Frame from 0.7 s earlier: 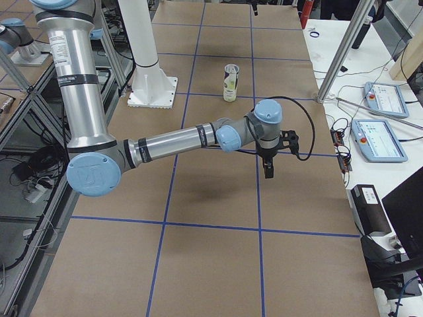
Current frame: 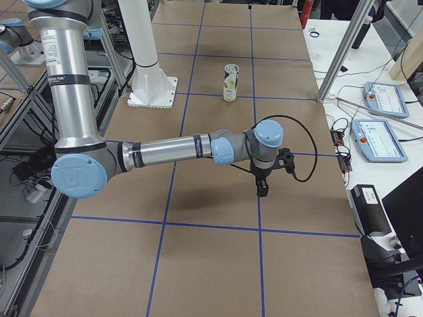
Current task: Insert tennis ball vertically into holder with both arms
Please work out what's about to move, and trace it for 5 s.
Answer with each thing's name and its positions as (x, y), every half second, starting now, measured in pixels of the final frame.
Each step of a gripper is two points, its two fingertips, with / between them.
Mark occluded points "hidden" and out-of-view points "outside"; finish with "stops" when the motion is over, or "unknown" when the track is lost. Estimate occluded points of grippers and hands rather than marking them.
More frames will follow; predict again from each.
robot's left gripper: (249, 5)/(249, 10) outside outside outside outside/(238, 1) outside outside/(236, 1) outside/(238, 1) outside/(239, 0) stops
robot's right gripper: (255, 174)/(260, 194) (255, 174)/(259, 194) (255, 176)/(259, 197) (254, 179)/(259, 199) (255, 178)/(260, 198) (256, 176)/(261, 196) (256, 176)/(261, 196) (257, 177)/(262, 197) (252, 183)/(256, 203) (255, 178)/(257, 198) (253, 179)/(255, 200)

